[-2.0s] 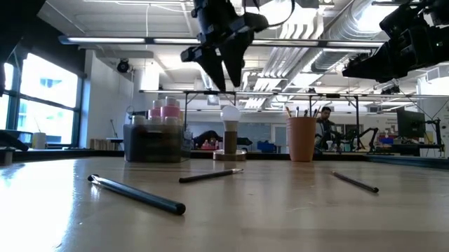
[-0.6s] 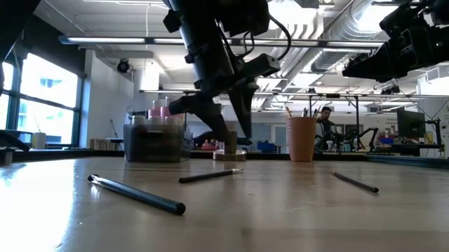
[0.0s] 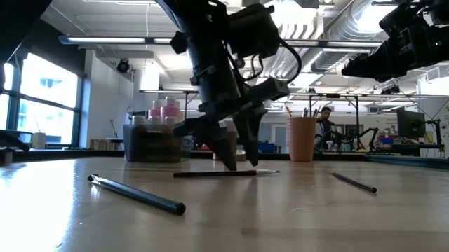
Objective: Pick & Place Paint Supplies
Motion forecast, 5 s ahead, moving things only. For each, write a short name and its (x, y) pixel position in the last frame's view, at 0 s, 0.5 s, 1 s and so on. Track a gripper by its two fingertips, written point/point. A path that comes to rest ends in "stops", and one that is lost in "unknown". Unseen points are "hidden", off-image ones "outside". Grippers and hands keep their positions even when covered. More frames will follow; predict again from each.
black paintbrush with silver ferrule: (226, 174) (229, 173) (229, 173) (229, 173) (229, 173) (229, 173) (229, 173) (229, 173) (229, 173) (229, 173) (232, 162)
robot's left gripper: (232, 174)/(251, 169) (237, 168)/(251, 167) (285, 121)/(291, 119) (281, 152)/(291, 152) (278, 159)/(287, 160) (274, 162)/(283, 164) (274, 181)/(284, 185) (268, 184)/(278, 187) (268, 186)/(272, 187) (270, 187)/(270, 187) (275, 185)/(275, 185)

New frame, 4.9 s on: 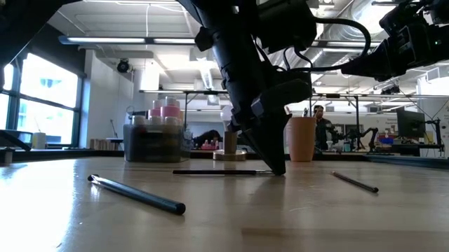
black paintbrush with silver ferrule: (229, 172) (247, 122) (270, 68) (297, 55) (307, 77) (302, 95) (299, 106) (299, 119) (298, 133) stops
robot's left gripper: (275, 186)/(275, 186) (289, 133)/(289, 133) (300, 50)/(300, 50) (302, 32)/(302, 32) (314, 55)/(314, 55) (309, 67)/(309, 67) (307, 83)/(307, 83) (305, 86)/(308, 86) (295, 71)/(305, 68) (265, 75)/(273, 74) (280, 83)/(282, 82)

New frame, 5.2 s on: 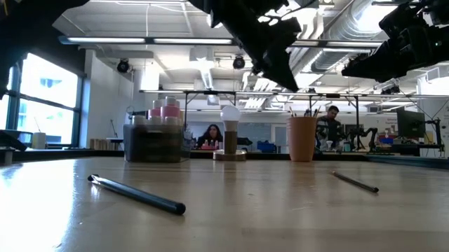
robot's left gripper: (294, 90)/(294, 90) (314, 76)/(314, 76) (295, 59)/(295, 59) (194, 34)/(194, 34) (143, 41)/(143, 41) (140, 49)/(140, 49) stops
robot's right gripper: (343, 74)/(343, 74) (343, 74)/(343, 74) (342, 74)/(342, 74) (341, 71)/(341, 71) (334, 58)/(334, 58) (330, 68)/(330, 68) (330, 66)/(330, 66) (327, 53)/(327, 53) (318, 64)/(318, 64) (335, 76)/(335, 76) (349, 104)/(349, 104)

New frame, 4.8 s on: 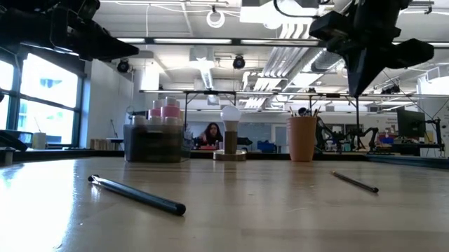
thin black paintbrush: (355, 182) (355, 182) (355, 182) (355, 182) (355, 182) (363, 182) (382, 181) (374, 172) (327, 139) (291, 95) (291, 73)
robot's right gripper: (355, 96)/(355, 96) (341, 127)/(342, 127) (331, 158)/(338, 159) (321, 158)/(333, 159) (326, 165)/(336, 166) (328, 173)/(336, 173) (332, 174)/(332, 174) (323, 155)/(323, 155) (298, 111)/(298, 111) (292, 58)/(292, 58) (294, 39)/(294, 39)

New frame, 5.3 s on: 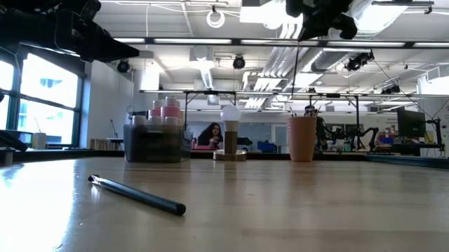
thin black paintbrush: (295, 70) (300, 86) (295, 111) (292, 117) (298, 134) stops
robot's left gripper: (141, 52)/(140, 52) (141, 52)/(140, 52) (141, 53)/(140, 52) (141, 53)/(140, 52) (141, 53)/(140, 52) (140, 54)/(140, 54) (139, 60)/(138, 60) stops
robot's right gripper: (299, 39)/(299, 39) (303, 58)/(303, 58) (294, 82)/(294, 82) (288, 89)/(289, 89) (280, 74)/(287, 76) (258, 1)/(261, 11) outside outside (296, 32)/(296, 32) (310, 39)/(310, 39) (310, 41)/(310, 41)

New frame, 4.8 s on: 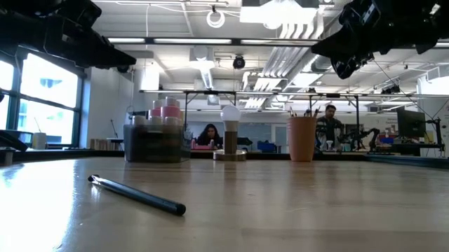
robot's left gripper: (137, 61)/(136, 61) (139, 53)/(139, 53) (145, 52)/(144, 52) (149, 60)/(148, 59) (158, 58)/(157, 57) (139, 59)/(138, 59) (127, 104)/(122, 105) (130, 101)/(104, 101) (111, 142)/(81, 142) (106, 164)/(76, 166) (99, 185)/(68, 189)
robot's right gripper: (311, 50)/(311, 50) (311, 40)/(311, 40) (311, 39)/(311, 39) (311, 42)/(311, 42) (310, 46)/(310, 46) (309, 47)/(309, 47) (309, 48)/(309, 48) (306, 60)/(306, 60) (303, 78)/(303, 78) stops

